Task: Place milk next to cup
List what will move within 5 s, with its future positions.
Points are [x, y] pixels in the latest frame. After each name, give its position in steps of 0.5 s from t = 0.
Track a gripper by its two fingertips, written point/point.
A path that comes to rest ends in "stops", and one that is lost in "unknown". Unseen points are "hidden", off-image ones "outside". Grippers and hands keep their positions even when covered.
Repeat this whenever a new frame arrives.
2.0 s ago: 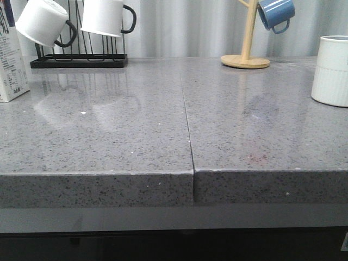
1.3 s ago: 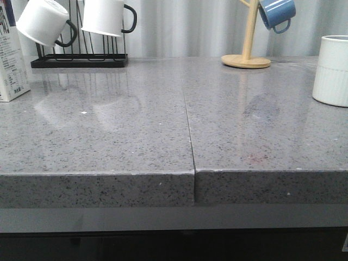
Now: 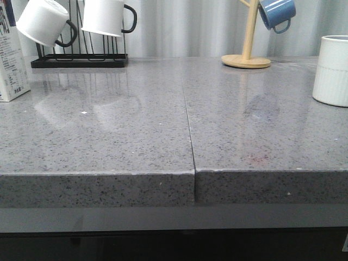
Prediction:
white ribbed HOME mug: [342, 71] [342, 71] [342, 71] [342, 71] [340, 70] [343, 67] [291, 35] [216, 49] [196, 65] [195, 68] [195, 69]
robot's right gripper: outside outside outside outside outside outside [321, 31]/[322, 31] [233, 44]/[235, 44] [220, 64]/[221, 64] [213, 71]/[224, 71] [217, 76]/[231, 76]

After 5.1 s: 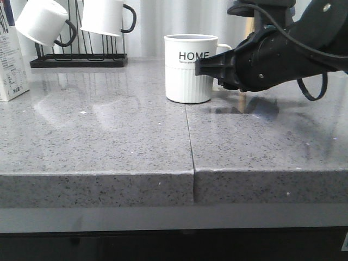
robot's right gripper: [218, 78]/[232, 78] [241, 48]/[258, 49] outside outside outside stops

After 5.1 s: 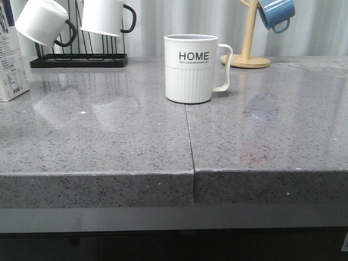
blue and white milk carton: [2, 48] [2, 48] [2, 48] [7, 40] [13, 29] [48, 24] [115, 29] [130, 42] [133, 45] stops

